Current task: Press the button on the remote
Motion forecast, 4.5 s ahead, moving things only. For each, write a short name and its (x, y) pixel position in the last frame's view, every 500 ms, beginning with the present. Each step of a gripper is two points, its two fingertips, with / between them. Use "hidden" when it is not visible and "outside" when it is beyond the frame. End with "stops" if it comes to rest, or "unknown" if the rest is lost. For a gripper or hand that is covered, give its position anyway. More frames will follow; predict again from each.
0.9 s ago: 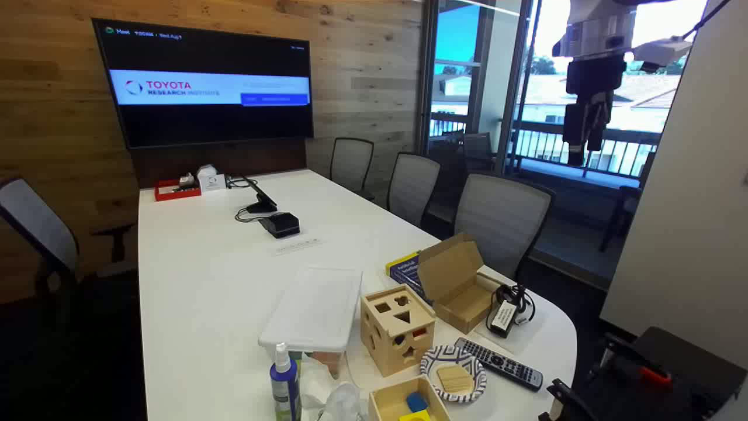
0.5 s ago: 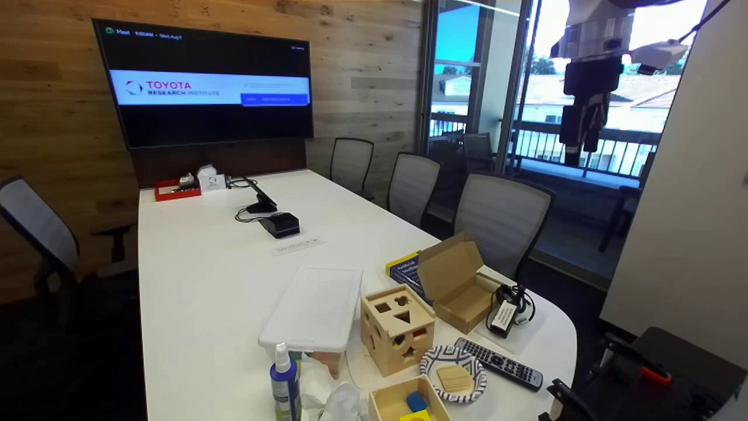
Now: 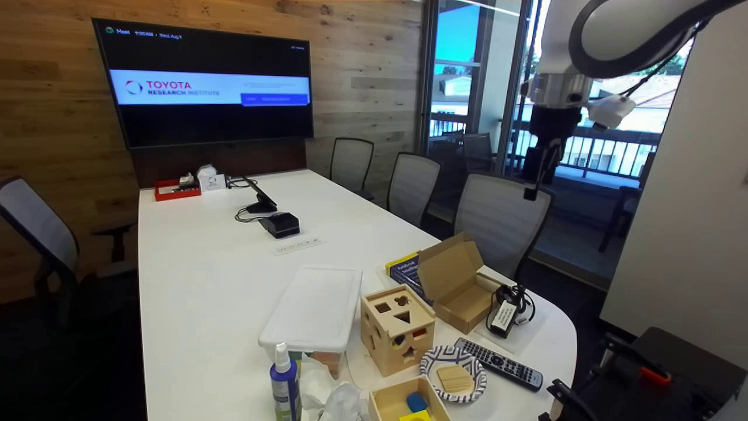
gripper: (542, 185)/(528, 199) (514, 236)/(499, 249) (503, 287)/(497, 291) (503, 320)/(503, 320) (501, 339)/(501, 339) (502, 352)/(502, 352) (500, 357)/(500, 357) stops

